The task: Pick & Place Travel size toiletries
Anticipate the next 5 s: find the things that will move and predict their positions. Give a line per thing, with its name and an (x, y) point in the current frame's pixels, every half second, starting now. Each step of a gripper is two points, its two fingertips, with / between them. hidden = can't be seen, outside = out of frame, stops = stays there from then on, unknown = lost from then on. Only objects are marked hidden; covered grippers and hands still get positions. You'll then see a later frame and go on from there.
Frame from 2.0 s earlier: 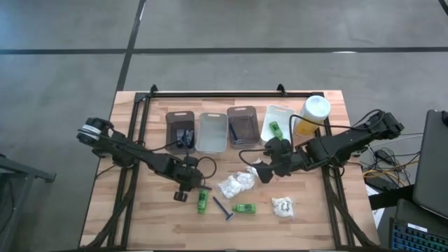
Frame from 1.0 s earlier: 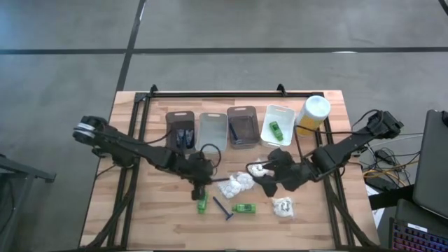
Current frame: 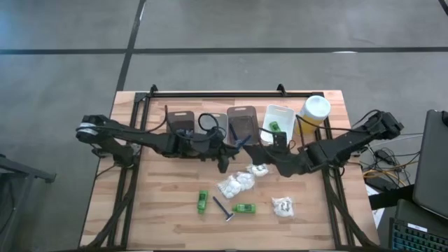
blue disposable razor: (242, 143) (243, 136) (243, 136) (243, 136) (243, 136) (243, 130) stops
robot's left gripper: (237, 148)/(238, 149) (238, 141)/(239, 142) (239, 141)/(239, 142) (239, 141)/(239, 142) (238, 139)/(240, 143) (219, 138)/(225, 148) (214, 139)/(219, 148) (213, 137)/(218, 145) (206, 150)/(211, 158) (202, 169)/(208, 178) (217, 194)/(212, 208)
robot's right gripper: (244, 146)/(252, 145) (242, 139)/(249, 140) (240, 135)/(245, 136) (240, 135)/(242, 135) (243, 133)/(243, 133) (246, 122)/(247, 122) (240, 124)/(242, 124) (237, 124)/(244, 123) (242, 140)/(252, 134) (244, 163)/(254, 153) (251, 184)/(259, 171)

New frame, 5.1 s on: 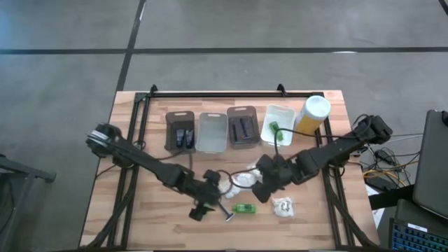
blue disposable razor: (223, 209) (223, 209) (223, 209) (225, 194) hidden (238, 128) stops
robot's left gripper: (221, 196)/(215, 210) (225, 205)/(219, 214) (222, 206)/(221, 208) (220, 195)/(220, 196) (243, 131)/(244, 131) (241, 121)/(243, 120) (242, 127)/(249, 127) (210, 173)/(209, 182) (199, 193)/(195, 203) stops
robot's right gripper: (252, 186)/(260, 174) (259, 188)/(268, 178) (261, 188)/(271, 177) (266, 172)/(275, 163) (271, 150)/(280, 144) (271, 148)/(281, 141) (271, 148)/(282, 142) (269, 162)/(279, 152) (262, 178)/(272, 166) (256, 180)/(267, 166) (256, 180)/(267, 167)

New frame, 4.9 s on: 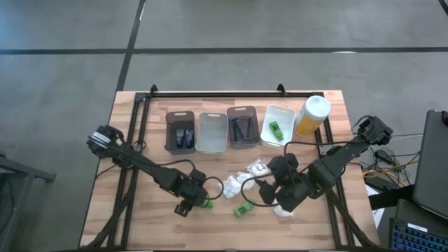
small green bottle: (202, 202) (204, 202) (206, 201) (210, 196) (215, 189) (219, 182) (222, 173) (222, 161) (223, 150) (239, 130) (242, 133)
robot's left gripper: (202, 193)/(196, 205) (202, 198)/(199, 205) (201, 199)/(201, 206) (207, 199)/(210, 204) (212, 195)/(217, 197) (217, 188)/(223, 189) (220, 179)/(225, 179) (221, 166)/(226, 167) (222, 154)/(228, 154) (238, 136)/(242, 138) (240, 135)/(244, 141)
robot's right gripper: (256, 180)/(267, 167) (256, 181)/(267, 167) (254, 176)/(265, 160) (254, 169)/(262, 151) (255, 174)/(259, 155) (255, 179)/(257, 159) (265, 171)/(267, 151) (268, 168)/(271, 147) (268, 161)/(272, 141) (276, 137)/(284, 121) (255, 142)/(263, 132)

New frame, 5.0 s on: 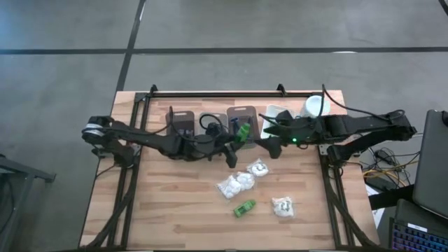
small green bottle: (242, 133) (242, 133) (243, 134) (242, 135) (240, 138) hidden (274, 130) (272, 135) stops
robot's left gripper: (240, 135)/(244, 141) (240, 133)/(244, 139) (241, 137)/(245, 143) (239, 137)/(243, 143) (237, 141)/(241, 148) (225, 148)/(233, 157) (220, 156)/(228, 164) (218, 155)/(226, 164) (223, 176)/(225, 188) (240, 202)/(242, 217) (222, 211)/(225, 226)
robot's right gripper: (255, 142)/(263, 132) (240, 138)/(249, 131) (233, 140)/(243, 133) (236, 138)/(244, 134) (237, 139)/(240, 137) (254, 136)/(257, 134) (271, 125)/(275, 124) (267, 125)/(275, 123) (265, 143)/(272, 137) (270, 169)/(278, 160) (279, 197)/(280, 182)

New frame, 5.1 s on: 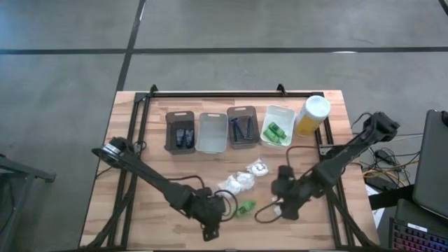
small green bottle: (244, 208) (244, 208) hidden hidden hidden hidden hidden (278, 136) stops
robot's left gripper: (217, 211)/(220, 226) (200, 200)/(202, 213) (191, 192)/(191, 205) (190, 192)/(190, 205) (191, 189)/(192, 202) (194, 187)/(194, 200) (195, 176)/(197, 189) (195, 173)/(198, 186) (197, 180)/(197, 194) (203, 188)/(204, 201) (203, 189)/(204, 201)
robot's right gripper: (274, 204)/(274, 189) (256, 215)/(251, 202) (245, 215)/(240, 200) (249, 217)/(244, 204) (252, 210)/(250, 204) (262, 172)/(267, 169) (274, 130)/(279, 129) (273, 130)/(281, 131) (259, 139)/(271, 135) (277, 199)/(283, 187) (297, 214)/(307, 210)

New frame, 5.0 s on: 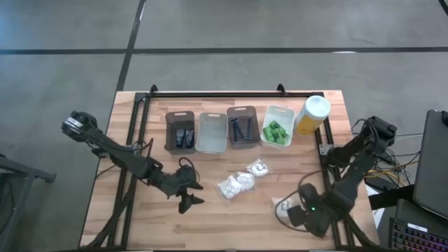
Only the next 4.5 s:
white plastic-wrapped packet: (283, 207) (283, 207) (281, 209) (276, 213) (266, 210) (253, 203) (248, 203) (247, 200) stops
robot's left gripper: (203, 189)/(204, 201) (205, 186)/(207, 198) (205, 185)/(207, 196) (206, 184)/(208, 195) (225, 183)/(223, 191) (246, 184)/(244, 193) (251, 189)/(249, 199) (252, 189)/(251, 198) (253, 188)/(252, 194) (252, 190)/(252, 191)
robot's right gripper: (297, 214)/(307, 210) (290, 204)/(300, 201) (285, 208)/(291, 206) (284, 210)/(285, 210) (271, 207)/(271, 207) (258, 197)/(258, 197) stops

